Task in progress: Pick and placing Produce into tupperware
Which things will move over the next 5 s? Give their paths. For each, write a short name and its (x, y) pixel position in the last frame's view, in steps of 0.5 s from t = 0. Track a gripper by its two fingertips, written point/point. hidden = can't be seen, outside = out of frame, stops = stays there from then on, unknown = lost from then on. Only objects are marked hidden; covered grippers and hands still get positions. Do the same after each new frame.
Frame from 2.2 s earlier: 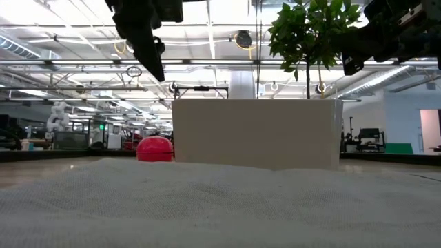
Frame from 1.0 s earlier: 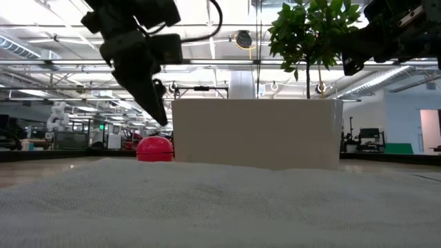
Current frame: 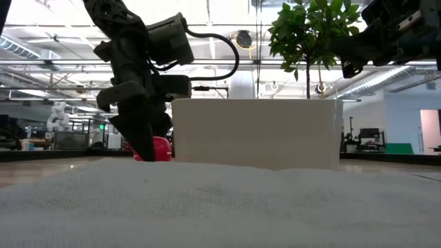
red toy pomegranate: (152, 150) (146, 148) (150, 120) (120, 134) (90, 148) (68, 150) (46, 152) (34, 154) stops
robot's left gripper: (165, 168)/(152, 166) (160, 164)/(147, 162) (164, 133)/(155, 129) (169, 82)/(162, 71) (173, 55)/(165, 41) (170, 59)/(162, 46) (148, 73)/(139, 62) (98, 93)/(81, 78) (83, 104)/(49, 73) (74, 117)/(31, 90) (62, 151)/(7, 136)

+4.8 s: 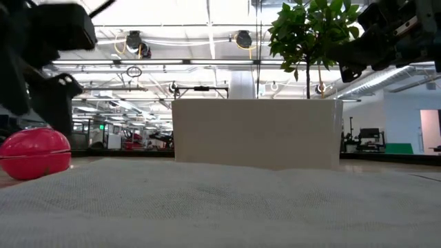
red toy pomegranate: (34, 154) (34, 154) (33, 154) (37, 154) (58, 118) (83, 73) (109, 29) (118, 15) (121, 14) (134, 12) (165, 10)
robot's left gripper: (71, 134)/(24, 113) (62, 174)/(2, 174) (69, 174)/(20, 178) (64, 175)/(26, 178) (73, 149)/(39, 145) (111, 91)/(89, 75) (129, 45)/(112, 25) (137, 28)/(123, 8) (139, 28)/(128, 9) (150, 24)/(142, 6) (180, 19)/outside

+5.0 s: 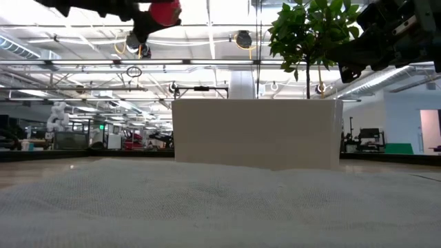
red toy pomegranate: (165, 10) hidden hidden (214, 9) (222, 44) (229, 63) (225, 105) hidden (225, 108) hidden hidden
robot's left gripper: (180, 19)/outside outside outside (226, 13)/outside (232, 58)/(226, 37) (240, 77)/(232, 59) (238, 125)/(225, 110) (234, 131)/(213, 121) (240, 126)/(218, 121) (245, 130)/(220, 130) (243, 143)/(217, 143)

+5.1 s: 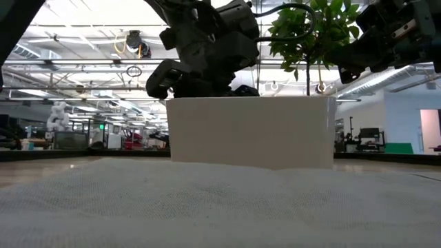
robot's left gripper: (243, 143)/(217, 143) (238, 146)/(210, 146) (241, 145)/(212, 146) (242, 146)/(211, 148) (249, 116)/(220, 119) (231, 101)/(222, 103) (226, 54)/(226, 54) outside outside (169, 59)/(169, 59) (150, 69)/(150, 69)

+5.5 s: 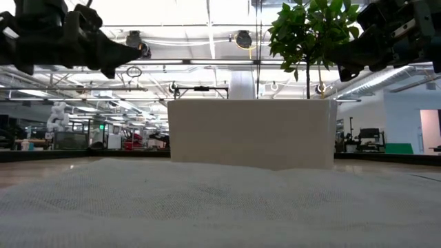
robot's left gripper: (143, 52)/(143, 52) (123, 63)/(123, 63) (121, 69)/(120, 68) (123, 67)/(123, 66) (124, 66)/(123, 65) (124, 66)/(123, 65) (124, 66)/(123, 65) (124, 66)/(123, 65) (122, 72)/(122, 72) (122, 73)/(121, 73) (121, 76)/(121, 76)
robot's right gripper: (322, 55)/(322, 55) (322, 56)/(322, 56) (318, 63)/(318, 63) (297, 65)/(297, 65) (267, 63)/(267, 63) (238, 62)/(238, 62) (234, 88)/(234, 88) (242, 109)/(242, 109) (243, 109)/(233, 108) (242, 126)/(228, 126) (244, 127)/(227, 127)

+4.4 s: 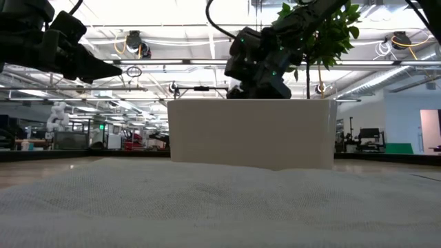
white rectangular container: (252, 135) (252, 135) (252, 135) (252, 135) (247, 135) (232, 132) stops
yellow toy lemon: hidden hidden hidden hidden hidden hidden hidden hidden (250, 77) (242, 85) hidden
robot's right gripper: (239, 125)/(226, 125) (246, 128)/(229, 129) (247, 130)/(229, 130) (250, 141)/(232, 139) (251, 143)/(233, 142) (254, 166)/(235, 165) (251, 163)/(240, 163) (248, 132)/(239, 132) (243, 83)/(233, 88) (233, 94)/(220, 100) (233, 124)/(219, 129)

